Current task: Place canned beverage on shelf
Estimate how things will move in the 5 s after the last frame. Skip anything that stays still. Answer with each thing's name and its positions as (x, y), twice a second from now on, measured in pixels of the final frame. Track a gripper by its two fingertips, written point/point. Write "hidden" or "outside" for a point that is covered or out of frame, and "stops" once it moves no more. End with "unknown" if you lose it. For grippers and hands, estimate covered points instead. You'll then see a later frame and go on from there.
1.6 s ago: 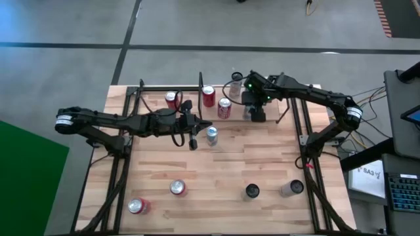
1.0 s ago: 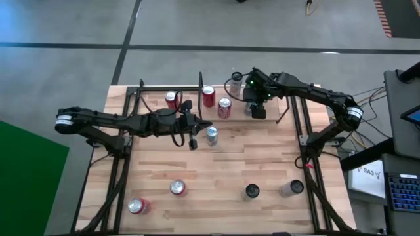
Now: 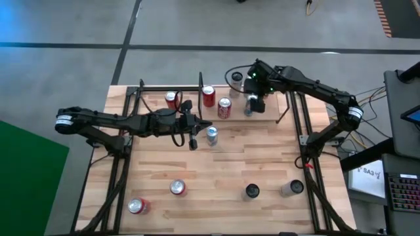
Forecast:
robot's right gripper: (249, 100)/(251, 88) (244, 106)/(245, 101) (249, 106)/(249, 106) (252, 104)/(252, 104) (255, 103)/(256, 103) (257, 101)/(257, 101) (255, 109)/(255, 109) (256, 105)/(256, 105) (258, 100)/(258, 99) (257, 103)/(257, 103) (257, 98)/(257, 98)

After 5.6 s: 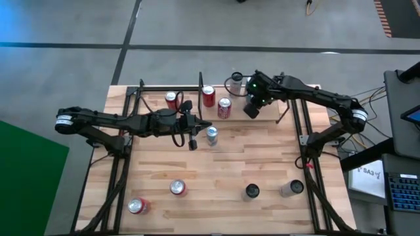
robot's right gripper: (252, 102)/(252, 102) (252, 99)/(252, 99) (258, 101)/(258, 101) (258, 96)/(258, 96) (258, 96)/(258, 96) (250, 91)/(250, 91) (252, 91)/(252, 91) (253, 92)/(253, 92) (254, 91)/(254, 91) (253, 91)/(253, 91) (261, 90)/(261, 90)

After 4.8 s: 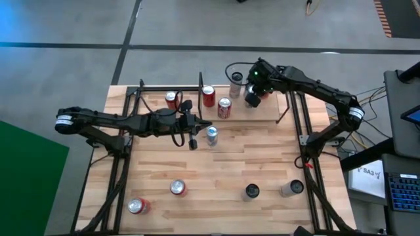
robot's left gripper: (212, 123)/(212, 123) (212, 123)/(212, 123) (212, 123)/(212, 123) (212, 123)/(212, 123) (212, 123)/(212, 123) (212, 125)/(212, 125) (197, 136)/(197, 136) (185, 156)/(185, 156) (183, 175)/(183, 175) (181, 184)/(181, 185) (179, 185)/(179, 195)
robot's right gripper: (254, 89)/(254, 88) (262, 91)/(262, 90) (260, 91)/(260, 91) (260, 90)/(260, 90) (260, 89)/(260, 89) (251, 107)/(251, 107) (249, 120)/(249, 120) (251, 126)/(251, 126) (252, 136)/(252, 136) (252, 146)/(252, 146) (251, 150)/(251, 150)

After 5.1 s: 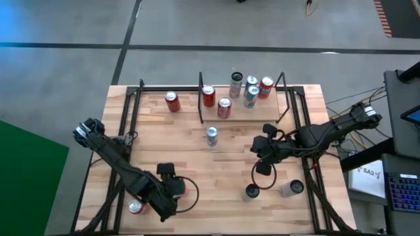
red soda can: (178, 188) (179, 188) (179, 188) (184, 184) (192, 179) (200, 173) (214, 161) (227, 149) (236, 140) (239, 137) (239, 135)
robot's left gripper: (179, 182)/(180, 196) (178, 179)/(180, 197) (177, 177)/(179, 194) (179, 178)/(180, 192) (188, 177)/(187, 192) (201, 164)/(199, 179) (217, 148)/(214, 163) (229, 133)/(227, 148) (232, 130)/(231, 146) (235, 127)/(236, 143) (236, 125)/(237, 142)
robot's right gripper: (251, 150)/(251, 150) (251, 151)/(251, 151) (251, 151)/(251, 151) (250, 151)/(251, 151) (247, 152)/(247, 151) (250, 150)/(250, 150) (260, 146)/(261, 146) (260, 141)/(260, 141) (250, 145)/(252, 135) (242, 150)/(245, 131) (239, 143)/(242, 127)

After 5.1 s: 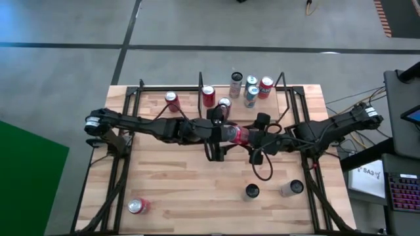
red soda can: (239, 135) (248, 132) (253, 138) (250, 139) (249, 140) (248, 140) (245, 139) (239, 138) (237, 138) (238, 140) (253, 128)
robot's left gripper: (236, 125)/(237, 143) (239, 131)/(238, 150) (240, 131)/(241, 151) (240, 132)/(242, 151) (252, 134)/(253, 153) (251, 135)/(253, 150) (242, 130)/(246, 145) (238, 129)/(243, 144) (238, 128)/(243, 143) (239, 130)/(244, 148) (231, 128)/(235, 147)
robot's right gripper: (240, 142)/(242, 128) (248, 141)/(251, 128) (250, 146)/(251, 132) (246, 148)/(247, 134) (246, 149)/(247, 135) (246, 150)/(247, 134) (248, 145)/(251, 128) (243, 146)/(245, 128) (235, 145)/(238, 128) (236, 144)/(238, 130) (250, 131)/(253, 118)

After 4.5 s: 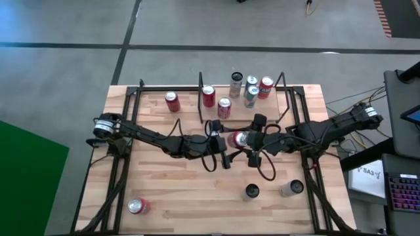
red soda can: (238, 140) (253, 128) (262, 118) (263, 111) stops
robot's left gripper: (239, 130)/(244, 148) (231, 128)/(235, 147) (216, 121)/(221, 140) (215, 120)/(220, 140) (214, 120)/(220, 140) (214, 120)/(220, 140) (214, 120)/(220, 140) (214, 121)/(220, 140) (214, 121)/(220, 140) (210, 120)/(216, 139) (194, 114)/(200, 133)
robot's right gripper: (236, 144)/(238, 130) (250, 131)/(253, 118) (259, 118)/(263, 106) (259, 110)/(264, 101) (258, 109)/(264, 101) (259, 108)/(266, 99) (259, 108)/(266, 98) (259, 107)/(266, 98) (259, 100)/(267, 91) (255, 107)/(259, 102) (257, 118)/(257, 118)

